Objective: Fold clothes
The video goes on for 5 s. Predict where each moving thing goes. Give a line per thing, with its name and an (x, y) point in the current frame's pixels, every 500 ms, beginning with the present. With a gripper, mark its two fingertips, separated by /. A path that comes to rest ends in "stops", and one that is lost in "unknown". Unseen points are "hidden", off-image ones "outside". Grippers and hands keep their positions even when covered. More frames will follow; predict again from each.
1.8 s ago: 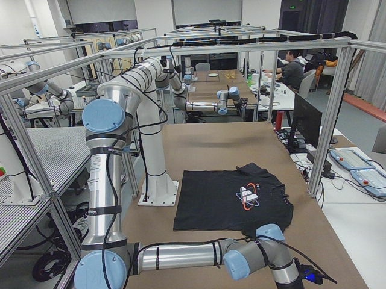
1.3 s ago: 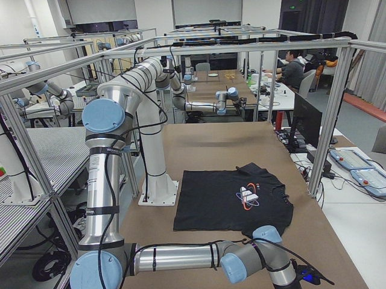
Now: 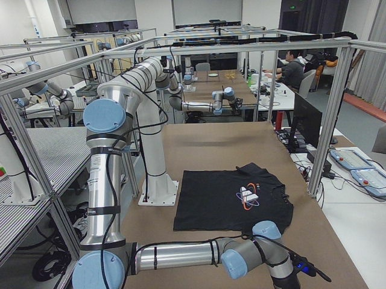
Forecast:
left gripper: outside outside outside (281, 254)/(285, 250) (278, 253)/(282, 250) (275, 248)/(279, 245) (273, 235)/(275, 233) (263, 217)/(265, 216) (261, 212)/(263, 211) stops
right gripper: (233, 116)/(236, 115) (234, 116)/(237, 115) (234, 116)/(237, 115) (234, 116)/(237, 115) (234, 116)/(237, 115) (234, 116)/(237, 115) (234, 116)/(237, 115) (234, 116)/(237, 115) (236, 118)/(239, 117) (238, 121)/(240, 120) (241, 123)/(242, 122)

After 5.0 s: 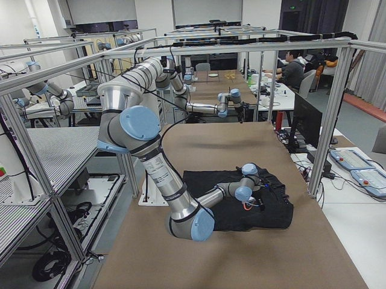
left gripper: (261, 211)/(264, 209) (259, 210)/(262, 208) (257, 211)/(260, 209) (257, 212)/(260, 210) (256, 212)/(259, 211) (255, 212)/(259, 210) (255, 211)/(258, 210) (254, 213)/(257, 211) stops
right gripper: (241, 123)/(242, 122) (246, 139)/(247, 138) (249, 149)/(250, 148) (251, 156)/(251, 154) (252, 162)/(253, 160) (251, 162)/(252, 161) (250, 161)/(251, 160) (252, 166)/(254, 165) (255, 172)/(258, 170) (255, 175)/(257, 172) (254, 176)/(256, 174)

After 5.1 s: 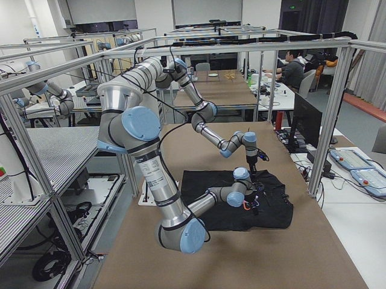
left gripper: (255, 215)/(258, 213) (255, 216)/(258, 215) (254, 218)/(257, 216) (252, 219)/(255, 217) (250, 220)/(253, 218) (249, 219)/(252, 217) (248, 218)/(251, 217) (245, 217)/(248, 216) (239, 216)/(242, 215) (235, 215)/(238, 214) (247, 215)/(250, 213)
right gripper: (253, 176)/(256, 174) (248, 171)/(251, 169) (240, 171)/(243, 168) (240, 172)/(242, 169) (242, 172)/(245, 170) (241, 172)/(243, 170) (236, 172)/(238, 169) (230, 170)/(232, 168) (225, 167)/(227, 165) (221, 165)/(223, 163) (222, 166)/(224, 164)

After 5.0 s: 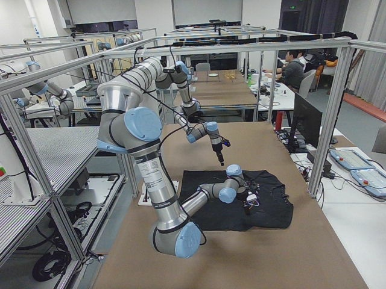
left gripper: (247, 215)/(250, 213) (246, 219)/(249, 217) (245, 223)/(248, 221) (238, 223)/(241, 220) (232, 222)/(235, 220) (219, 223)/(222, 220) (192, 226)/(195, 223) (180, 229)/(183, 225) (175, 231)/(178, 227) (174, 231)/(176, 228) (172, 232)/(175, 229)

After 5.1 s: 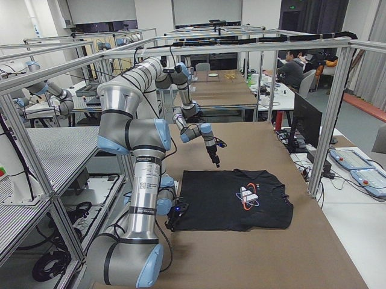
black printed T-shirt: (233, 200) (233, 200) (233, 200) (233, 200) (233, 200) (233, 200) (233, 200) (233, 199) (234, 199) (240, 197) (246, 196)
left gripper: (172, 232)/(174, 229) (172, 230)/(174, 228) (172, 228)/(174, 227) (172, 226)/(173, 225) (172, 225)/(173, 224) (172, 224)/(173, 223) (172, 223)/(173, 222) (173, 221)/(174, 220) (174, 220)/(176, 218) (196, 218)/(197, 217) (217, 216)/(219, 215)
right gripper: (217, 167)/(219, 165) (217, 167)/(219, 165) (217, 167)/(219, 165) (217, 167)/(218, 165) (204, 169)/(206, 166) (190, 171)/(193, 168) (185, 170)/(187, 168) (184, 168)/(186, 166) (185, 166)/(186, 165) (199, 162)/(200, 160) (213, 157)/(214, 156)

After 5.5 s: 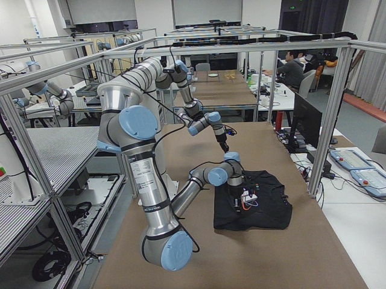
black printed T-shirt: (252, 195) (255, 196) (258, 197) (260, 199) (260, 200) (260, 200) (260, 200) (259, 199) (252, 200) (230, 203) (217, 205)
left gripper: (238, 214)/(240, 213) (255, 216)/(257, 215) (272, 217)/(274, 216) (282, 218)/(285, 216) (284, 218)/(288, 216) (257, 225)/(261, 222) (235, 229)/(238, 227) (232, 227)/(234, 225) (221, 223)/(223, 221) (193, 212)/(195, 210) (177, 205)/(179, 204)
right gripper: (226, 153)/(228, 152) (240, 156)/(242, 155) (255, 159)/(257, 158) (264, 161)/(266, 160) (266, 161)/(270, 159) stops

